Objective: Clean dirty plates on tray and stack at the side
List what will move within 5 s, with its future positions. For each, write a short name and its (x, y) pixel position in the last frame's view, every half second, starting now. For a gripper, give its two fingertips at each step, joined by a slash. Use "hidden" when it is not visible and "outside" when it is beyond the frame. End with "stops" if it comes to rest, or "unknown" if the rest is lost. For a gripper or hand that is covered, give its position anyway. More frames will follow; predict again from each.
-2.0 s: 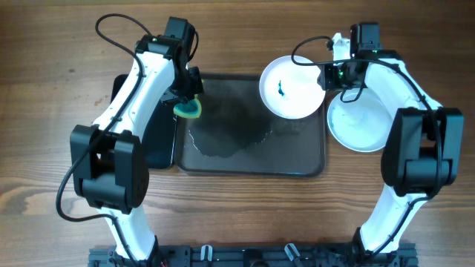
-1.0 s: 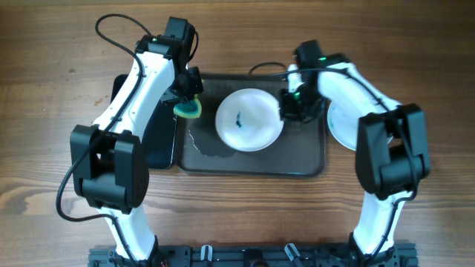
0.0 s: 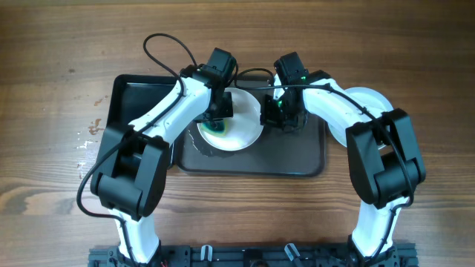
white plate: (231, 119) (231, 119) (230, 122) (229, 120) (228, 122) (230, 120) (239, 121) (254, 109) (269, 96) (300, 86) (355, 82)
green and yellow sponge: (217, 119) (237, 116) (224, 123) (224, 112) (218, 119) (227, 112) (202, 98) stops
robot's left gripper: (216, 115)/(216, 115) (240, 116)/(240, 116) (213, 121)/(213, 121) (227, 110)/(227, 110) (220, 122)/(220, 122) (221, 110)/(221, 110) (199, 94)/(199, 94) stops
robot's right gripper: (263, 123)/(263, 123) (262, 123)/(263, 123) (261, 124)/(262, 124) (262, 124)/(262, 124) (261, 124)/(262, 125) (261, 124)/(262, 124) (280, 119)/(280, 119) (304, 104)/(305, 104) (308, 94)/(309, 93) (296, 101)/(296, 101) (389, 100)/(390, 100)

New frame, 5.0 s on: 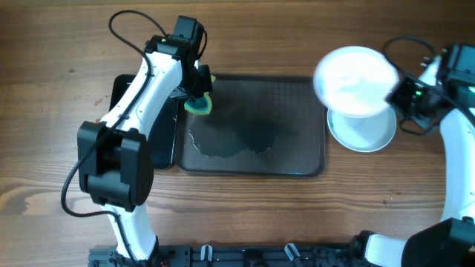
white plate: (355, 82) (371, 115) (361, 119) stops
green and yellow sponge: (200, 96) (198, 98) (185, 108) (156, 124) (151, 126) stops
robot's left gripper: (198, 93)/(198, 93) (198, 93)/(198, 93) (175, 104)/(175, 104) (149, 126)/(150, 126) (117, 111)/(155, 99) (110, 102)/(152, 89) (110, 102)/(152, 89) (110, 102)/(152, 89) (110, 102)/(152, 89) (110, 102)/(152, 89) (107, 94)/(150, 82)
robot's right gripper: (389, 100)/(390, 100) (401, 140)/(401, 140) (369, 110)/(381, 116) (341, 106)/(354, 110) (336, 101)/(369, 109) (361, 117)/(399, 132) (350, 98)/(396, 94) (323, 141)/(363, 130) stops

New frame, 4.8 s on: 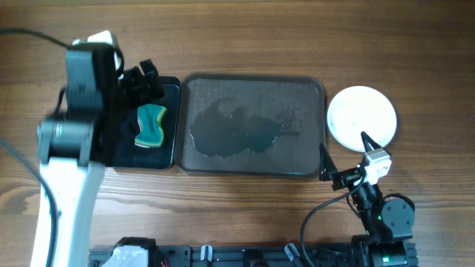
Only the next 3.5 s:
robot's left gripper: (110, 83)/(152, 69) (115, 118)/(154, 112) (127, 138)/(167, 139) stops

